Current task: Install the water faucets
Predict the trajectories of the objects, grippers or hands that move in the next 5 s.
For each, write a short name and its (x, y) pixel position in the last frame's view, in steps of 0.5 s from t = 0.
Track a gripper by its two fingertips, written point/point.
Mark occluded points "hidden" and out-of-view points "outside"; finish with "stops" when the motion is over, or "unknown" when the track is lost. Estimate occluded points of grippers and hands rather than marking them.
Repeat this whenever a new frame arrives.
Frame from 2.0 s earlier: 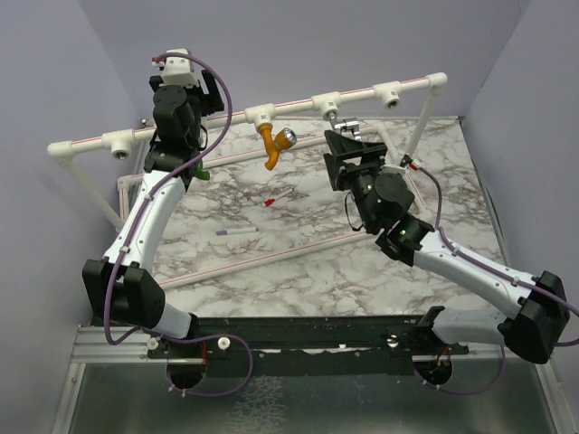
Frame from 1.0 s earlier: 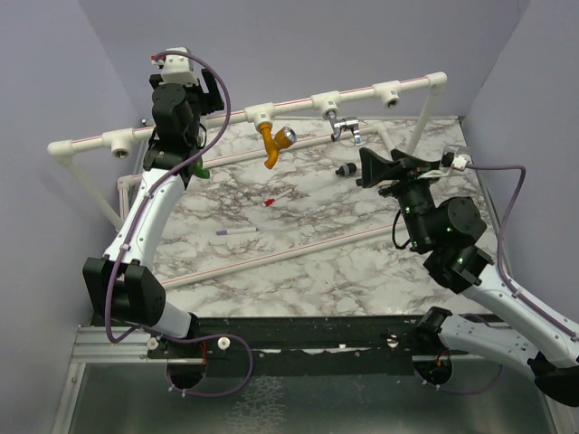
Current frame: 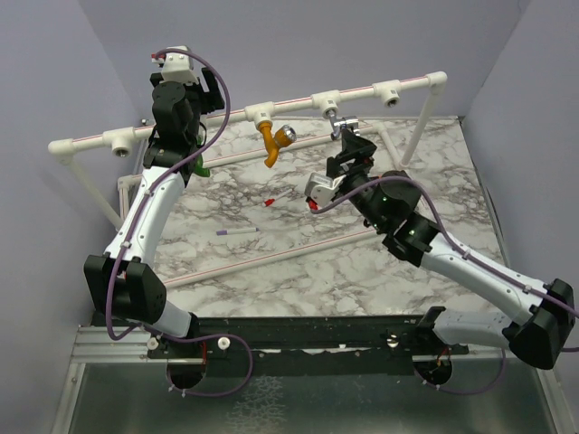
chrome faucet: (344, 127) (344, 127) (344, 127) (343, 128) (340, 129) (336, 130) (333, 130) (330, 129) stops
robot's right gripper: (329, 157)/(342, 130) (326, 140)/(334, 118) (332, 135)/(337, 118) (335, 121)/(337, 117) (333, 122)/(337, 118) (330, 122)/(337, 120) (329, 122)/(335, 122) (328, 122)/(331, 125) (329, 121)/(329, 125) (330, 121)/(329, 125) (334, 115)/(332, 135)

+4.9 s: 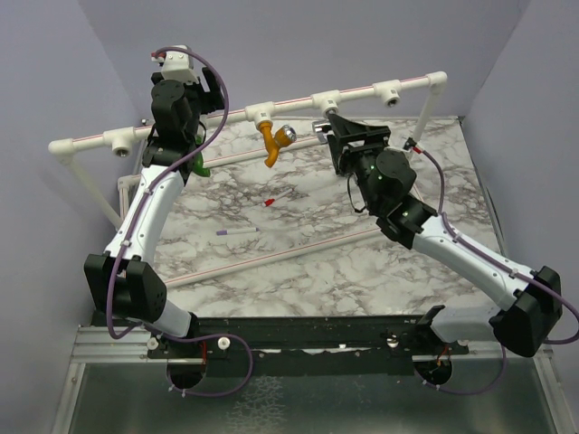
robot's right gripper: (333, 115)/(331, 134) (340, 121)/(348, 140) (348, 128)/(376, 128) (350, 144)/(375, 117) (338, 144)/(347, 116) (327, 137)/(328, 114) (326, 133)/(328, 115) (328, 123)/(329, 117) (325, 122)/(328, 116) (324, 121)/(331, 116) (325, 119)/(334, 119)

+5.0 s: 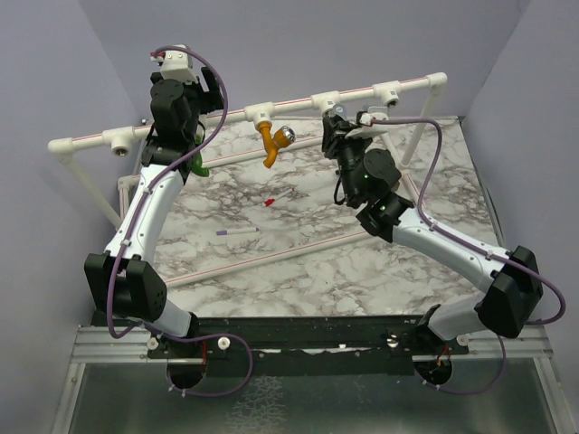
robot's right gripper: (326, 119)/(334, 119) (330, 120)/(334, 124) (331, 119)/(331, 126) (331, 120)/(331, 126) (316, 131)/(318, 153) (329, 136)/(338, 155) (341, 145)/(367, 146) (339, 158)/(368, 131) (334, 152)/(343, 126) (334, 136)/(335, 119) (334, 124)/(334, 113)

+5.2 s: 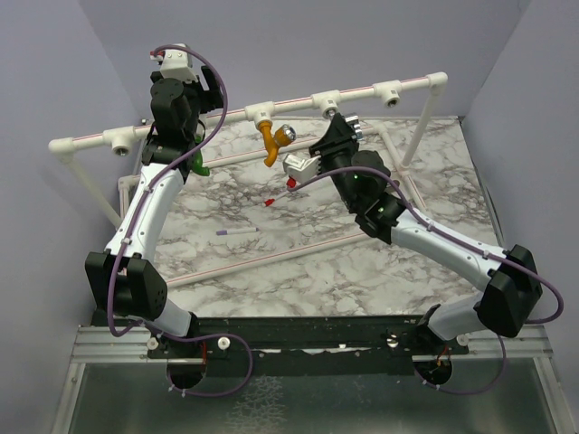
chrome faucet: (344, 127) (343, 128) (340, 130) (334, 131) (331, 131) stops
robot's right gripper: (335, 121)/(335, 115) (334, 121)/(337, 116) (330, 122)/(337, 118) (329, 122)/(335, 123) (331, 124)/(334, 129) (332, 124)/(333, 129) (335, 124)/(338, 137) (340, 125)/(347, 140) (344, 132)/(365, 137) (341, 147)/(370, 126) (334, 154)/(344, 128)

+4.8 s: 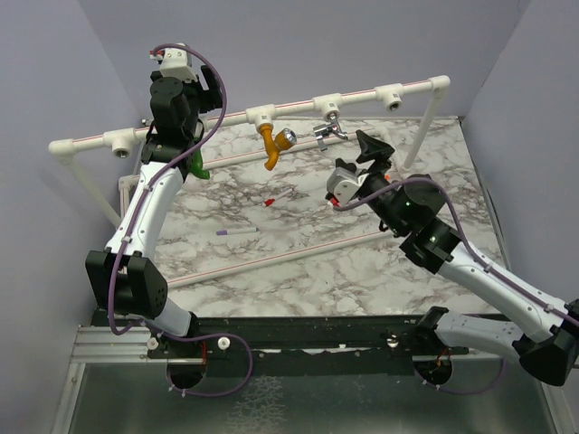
chrome faucet: (328, 130) (328, 130) (328, 130) (328, 129) (332, 125) (339, 123) (343, 126) stops
robot's right gripper: (338, 158)/(356, 131) (333, 142)/(335, 121) (329, 130)/(327, 117) (330, 124)/(330, 119) (327, 124)/(333, 118) (327, 122)/(336, 120) (332, 123)/(337, 126) (333, 125)/(334, 131) (335, 126)/(336, 131) (336, 127)/(343, 144) (347, 137)/(362, 148)

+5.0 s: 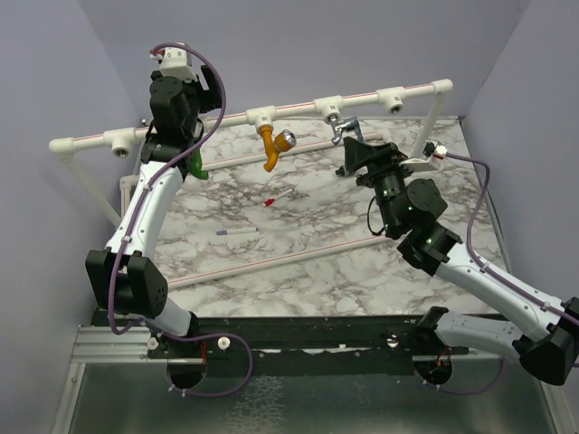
chrome faucet: (345, 128) (345, 128) (345, 128) (345, 128) (345, 128) (345, 128) (344, 129) (343, 132) (339, 134) (334, 135) (331, 136)
robot's right gripper: (347, 138)/(364, 147) (341, 147)/(374, 135) (348, 162)/(366, 134) (347, 143)/(349, 120) (338, 136)/(335, 120) (337, 130)/(335, 120) (336, 124)/(336, 119) (335, 125)/(339, 120) (328, 126)/(336, 123) (328, 126)/(335, 126) (329, 127)/(332, 131)

